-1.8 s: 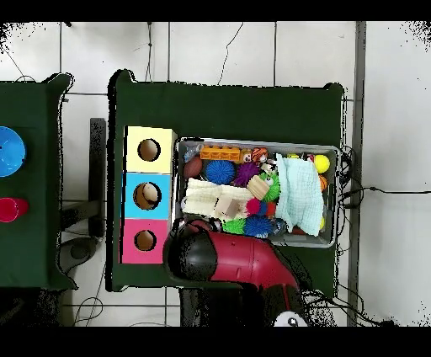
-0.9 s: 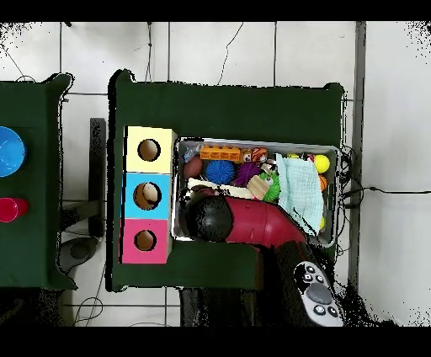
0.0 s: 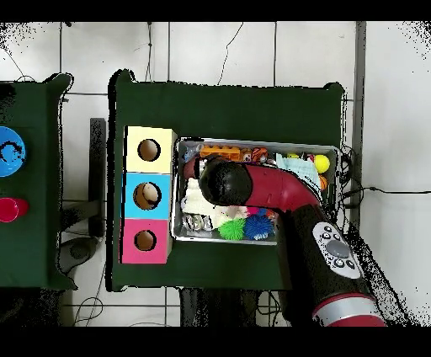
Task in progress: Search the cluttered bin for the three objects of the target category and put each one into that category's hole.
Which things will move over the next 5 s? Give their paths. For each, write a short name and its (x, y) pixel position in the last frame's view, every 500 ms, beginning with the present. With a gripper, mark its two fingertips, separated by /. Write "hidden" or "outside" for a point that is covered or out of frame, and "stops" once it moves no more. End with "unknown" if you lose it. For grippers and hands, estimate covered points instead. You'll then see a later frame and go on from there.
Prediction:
gripper: (206, 160)/(220, 160) (209, 152)/(223, 152) (225, 144)/(238, 144) (229, 140)/(242, 140) (229, 141)/(243, 140) (237, 138)/(251, 137) (242, 133)/(256, 133) (241, 128)/(254, 128) (233, 141)/(245, 140) (236, 147)/(249, 144) (253, 149)/(267, 147)

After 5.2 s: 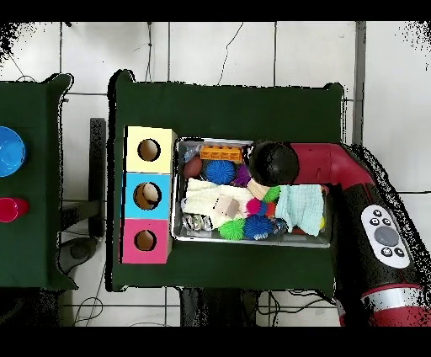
gripper: (255, 149)/(269, 147) (255, 157)/(268, 155) (249, 168)/(262, 165) (248, 172)/(260, 169) (251, 168)/(263, 165) (256, 157)/(269, 155) (258, 155)/(270, 153) stops

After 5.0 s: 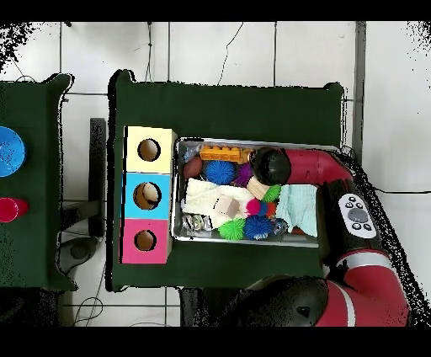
gripper: (261, 155)/(273, 154) (266, 155)/(267, 155) (263, 156)/(264, 155) (245, 161)/(246, 161) (221, 171)/(222, 171) (217, 194)/(218, 194) (212, 218)/(213, 218) (199, 232)/(200, 232) (188, 237)/(189, 237) (182, 242)/(183, 242) (173, 243)/(174, 243)

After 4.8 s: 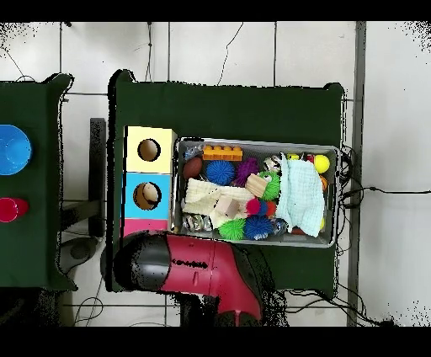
small orange tiger plush toy: hidden (156, 238) (153, 239) (152, 240) (151, 243) (151, 249) (146, 253) (133, 258) (130, 257) (134, 248) (136, 242)
gripper: (177, 243)/(178, 243) (166, 244)/(166, 244) (163, 245)/(164, 245) (161, 246)/(162, 246) (159, 251)/(160, 252) (157, 261)/(158, 261) (151, 266)/(152, 266) (136, 273)/(136, 273) (134, 269)/(135, 270) (139, 258)/(140, 259) (139, 249)/(140, 250)

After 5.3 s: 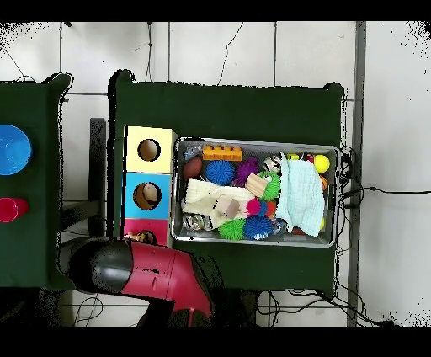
small orange tiger plush toy: (136, 240) (145, 239) (160, 237) (164, 242) (159, 253) (158, 256) (156, 254) (153, 252) (152, 252) (150, 252) (144, 251)
gripper: (140, 249)/(141, 250) (154, 248)/(155, 248) (171, 248)/(172, 249) (171, 256)/(172, 256) (164, 270)/(164, 270) (163, 271)/(164, 272) (160, 263)/(161, 264) (153, 262)/(154, 262) (153, 263)/(153, 264) (152, 263)/(153, 263) (148, 259)/(148, 259)

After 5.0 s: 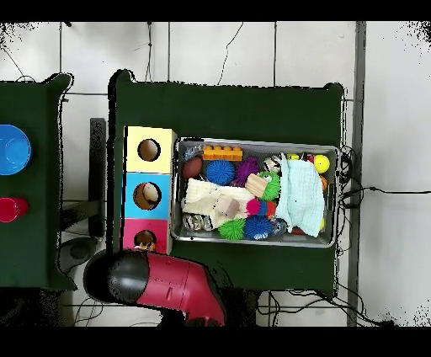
small orange tiger plush toy: (144, 251) (143, 248) hidden hidden (147, 235) (145, 239) (141, 246) (140, 246) (141, 245) (143, 241) (145, 238)
gripper: (148, 259)/(148, 259) (145, 247)/(146, 247) (151, 239)/(152, 240) (154, 240)/(154, 241) (155, 246)/(156, 247) (149, 255)/(149, 255) (144, 258)/(145, 258) (144, 258)/(145, 258) (146, 253)/(147, 254) (151, 246)/(152, 247) (153, 245)/(154, 246)

